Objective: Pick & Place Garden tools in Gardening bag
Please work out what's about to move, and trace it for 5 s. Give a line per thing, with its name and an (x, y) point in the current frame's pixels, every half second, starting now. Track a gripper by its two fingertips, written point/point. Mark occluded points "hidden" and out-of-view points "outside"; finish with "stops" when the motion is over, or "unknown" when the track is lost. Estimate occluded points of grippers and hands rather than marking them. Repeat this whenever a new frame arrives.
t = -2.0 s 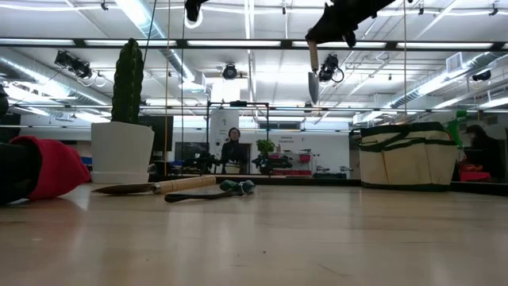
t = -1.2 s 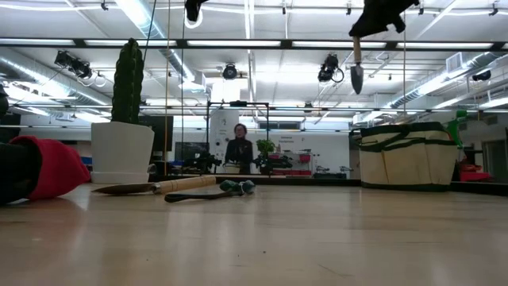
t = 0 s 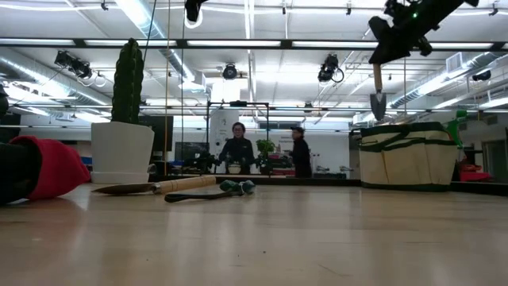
wide trowel with wooden handle: (379, 92) (381, 116) (384, 128) (385, 133) (384, 138) (383, 146) stops
robot's left gripper: outside outside outside outside outside outside outside outside outside outside (232, 3)/outside
robot's right gripper: (370, 62)/(374, 64) (373, 87)/(377, 87) (376, 102)/(381, 103) (376, 105)/(381, 106) (374, 105)/(383, 107) (371, 103)/(383, 106) (353, 72)/(362, 80) (349, 28)/(356, 36) (341, 10)/(345, 21) outside/(335, 7) outside

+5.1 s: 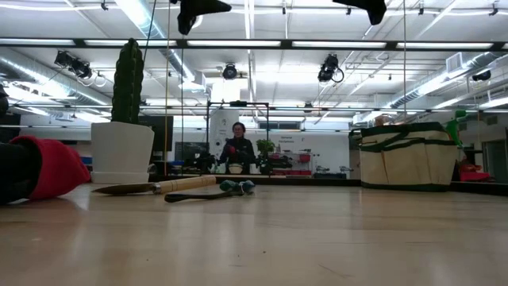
robot's left gripper: (231, 7)/outside (219, 32)/(222, 20) (205, 69)/(209, 59) (199, 118)/(204, 111) (198, 127)/(203, 120) (196, 120)/(203, 115) (191, 140)/(204, 131) (178, 175)/(191, 170) (178, 176)/(191, 172) (174, 177)/(187, 174) (169, 185)/(182, 184)
robot's right gripper: outside/(333, 0) outside/(325, 12) (323, 4)/(324, 19) (323, 7)/(324, 21) (323, 7)/(324, 21) (323, 9)/(325, 23) (324, 11)/(326, 25) (324, 13)/(326, 27) stops

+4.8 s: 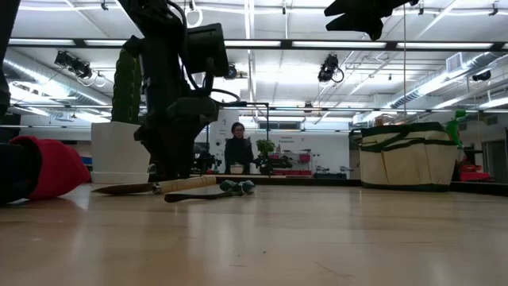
narrow trowel with wooden handle: (156, 187) (155, 186) (154, 186) (153, 186) (154, 186) (166, 172) (203, 134) (223, 91) (206, 41) (182, 18) (155, 15)
robot's left gripper: (172, 180)/(184, 178) (163, 190)/(175, 190) (162, 192)/(170, 193) (163, 193)/(169, 193) (163, 193)/(168, 193) (168, 185)/(172, 184) (218, 139)/(222, 136) (230, 98)/(233, 95) (218, 42)/(219, 38) (191, 19)/(191, 14) (165, 9)/(164, 3)

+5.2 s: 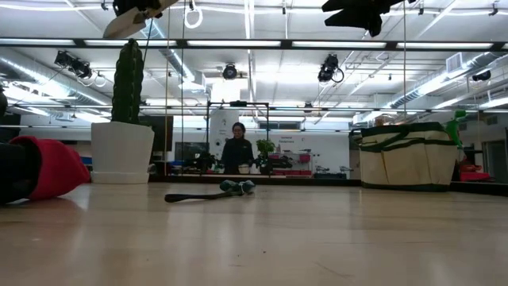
narrow trowel with wooden handle: (144, 13) (165, 12) (197, 14) (235, 17) (242, 14) (243, 10) stops
robot's left gripper: (159, 15)/(159, 8) (179, 9)/(179, 2) (217, 5)/outside (248, 20)/(249, 12) (253, 12)/(254, 4) (255, 6)/outside (255, 4)/outside stops
robot's right gripper: (322, 10)/(325, 23) (321, 6)/(324, 20) (321, 5)/(324, 18) (321, 3)/(324, 17) (320, 0)/(324, 17) outside/(321, 6) outside/(312, 11) outside/(288, 8) outside outside outside

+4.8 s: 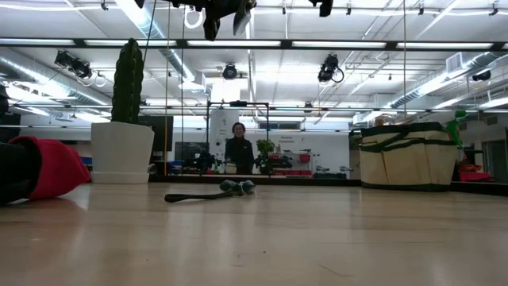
robot's right gripper: outside outside outside/(264, 4) outside/(258, 7) outside/(256, 5) outside/(255, 6) outside/(254, 1) outside outside outside outside

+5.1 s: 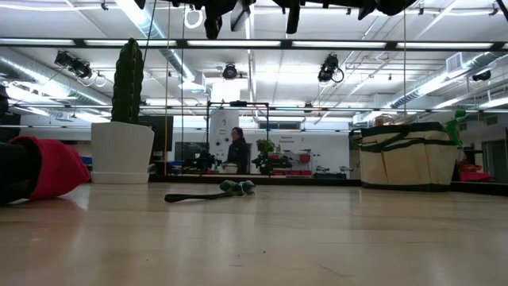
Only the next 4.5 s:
narrow trowel with wooden handle: (242, 5) (243, 7) (244, 9) (246, 10) (254, 13) (283, 23) (313, 33) (341, 53) (361, 74) (380, 79)
robot's left gripper: outside outside (255, 10)/outside (254, 14)/outside (234, 4)/outside stops
robot's right gripper: outside outside outside outside outside outside outside/(308, 4) (329, 31)/(332, 35) (346, 55)/(349, 57) (366, 63)/(371, 63)

